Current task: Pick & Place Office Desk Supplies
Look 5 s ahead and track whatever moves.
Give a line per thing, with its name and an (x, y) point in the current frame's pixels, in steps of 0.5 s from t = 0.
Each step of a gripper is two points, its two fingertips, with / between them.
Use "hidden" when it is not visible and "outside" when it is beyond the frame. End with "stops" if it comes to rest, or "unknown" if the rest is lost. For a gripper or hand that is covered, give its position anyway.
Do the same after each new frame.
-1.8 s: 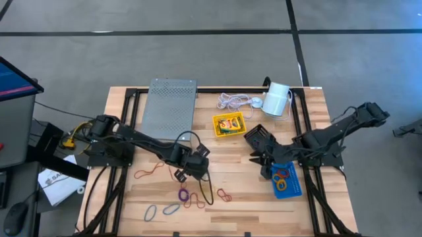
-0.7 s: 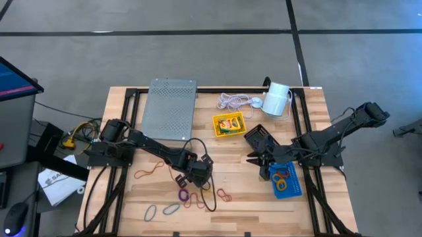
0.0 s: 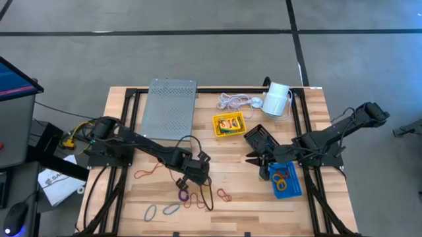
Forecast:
green hair tie: hidden (217, 166) (214, 157) (214, 157) (214, 157) (214, 156) (220, 154) (246, 152) (275, 157) hidden hidden
robot's left gripper: (201, 176)/(201, 176) (216, 172)/(216, 172) (213, 163)/(213, 163) (213, 163)/(213, 163) (213, 163)/(213, 163) (215, 157)/(214, 159) (213, 152)/(211, 158) (203, 164)/(200, 170) (201, 161)/(200, 166) stops
robot's right gripper: (246, 161)/(246, 156) (240, 161)/(239, 155) (236, 155)/(235, 145) (220, 155)/(220, 147) (212, 158)/(211, 150) (212, 154)/(212, 154) (216, 152)/(216, 152) (250, 148)/(250, 148) (281, 164)/(281, 164) (286, 181)/(286, 180) (285, 183)/(285, 182)

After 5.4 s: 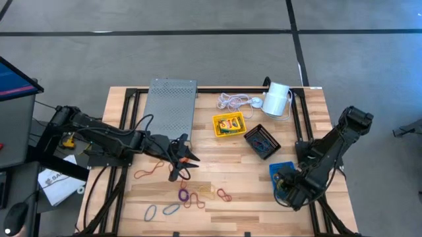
red rubber band: (224, 195) (224, 195) (224, 195) hidden hidden hidden hidden hidden hidden (257, 145) (263, 144)
robot's left gripper: (200, 161)/(199, 167) (200, 161)/(199, 167) (201, 155)/(200, 160) (196, 149)/(196, 154) (196, 148)/(196, 152) (195, 148)/(195, 152) (195, 148)/(195, 152) (195, 148)/(195, 152) (203, 151)/(202, 155) (206, 151)/(205, 157) (220, 144)/(220, 149)
robot's right gripper: (285, 184)/(289, 179) (278, 183)/(282, 177) (241, 181)/(242, 177) (231, 191)/(232, 186) (225, 200)/(226, 195) (226, 198)/(226, 193) (228, 193)/(228, 193) (232, 178)/(232, 178) (248, 158)/(248, 158) (260, 145)/(260, 145) (271, 142)/(271, 142)

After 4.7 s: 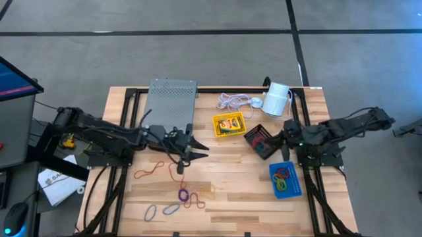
robot's left gripper: (209, 149)/(208, 155) (220, 145)/(220, 150) (213, 148)/(212, 153) (209, 147)/(208, 152) (208, 144)/(208, 149) (207, 147)/(206, 152) (204, 162)/(203, 166) (203, 164)/(202, 169) (203, 164)/(201, 169) (203, 164)/(201, 169) (200, 169)/(198, 173)
robot's right gripper: (265, 141)/(265, 141) (273, 143)/(273, 143) (271, 142)/(271, 142) (268, 139)/(268, 139) (265, 140)/(265, 140) (263, 143)/(265, 141) (264, 145)/(268, 141) (261, 147)/(263, 144) (256, 144)/(258, 141) (253, 139)/(256, 137) (246, 141)/(246, 138)

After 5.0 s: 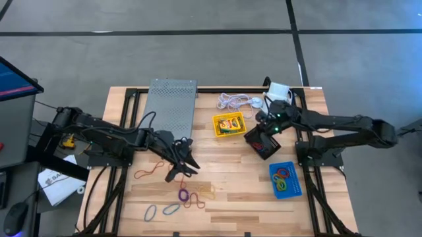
yellow rubber band: (207, 192) (207, 192) (207, 192) (207, 192) (207, 191) (206, 189) (206, 186) (210, 175) (214, 165) stops
robot's left gripper: (200, 169)/(198, 173) (200, 181)/(198, 186) (202, 186)/(200, 190) (203, 185)/(201, 189) (203, 186)/(202, 191) (204, 189)/(204, 189) (208, 184)/(208, 184) (212, 167)/(212, 167) (216, 159)/(216, 159) stops
robot's right gripper: (246, 141)/(246, 138) (248, 151)/(247, 146) (242, 157)/(242, 152) (238, 155)/(238, 150) (236, 155)/(236, 150) (237, 155)/(237, 150) (236, 155)/(236, 150) (235, 157)/(234, 151) (228, 158)/(227, 148) (219, 158)/(219, 149) (216, 160)/(216, 151)

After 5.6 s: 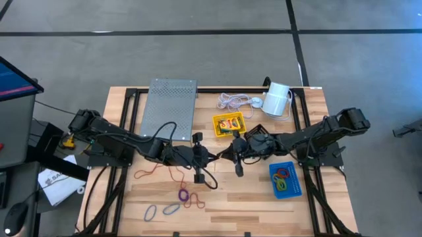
yellow rubber band: (216, 165) (217, 164) (225, 159) (241, 141) (246, 140) (252, 138) (255, 139) (254, 139) (266, 149) stops
robot's left gripper: (219, 158)/(219, 158) (219, 151)/(219, 159) (207, 141)/(209, 151) (197, 151)/(197, 158) (195, 161)/(195, 167) (192, 163)/(192, 169) (192, 164)/(191, 170) (191, 165)/(190, 170) (189, 181)/(187, 186) (185, 189)/(182, 193) (189, 189)/(185, 193)
robot's right gripper: (217, 155)/(217, 155) (218, 156)/(218, 156) (222, 151)/(222, 151) (246, 133)/(246, 133) (265, 128)/(265, 128) (266, 133)/(266, 133) (266, 138)/(266, 137) (260, 143)/(264, 136) (250, 138)/(252, 133) (243, 143)/(244, 139) (241, 150)/(242, 147)

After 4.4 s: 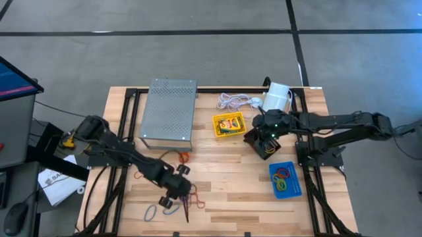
purple hair tie: (183, 195) hidden hidden hidden (193, 198) (199, 180) (207, 157) (212, 150) stops
robot's left gripper: (184, 190)/(181, 195) (188, 188)/(185, 192) (189, 192)/(185, 196) (189, 192)/(185, 195) (189, 196)/(189, 196) (194, 180)/(194, 180) (203, 152)/(203, 152) (207, 150)/(207, 150) stops
robot's right gripper: (243, 141)/(244, 137) (242, 150)/(242, 146) (241, 151)/(242, 147) (241, 155)/(241, 151) (241, 156)/(242, 152) (236, 155)/(236, 151) (228, 152)/(227, 144) (219, 151)/(219, 144) (216, 152)/(216, 146) stops

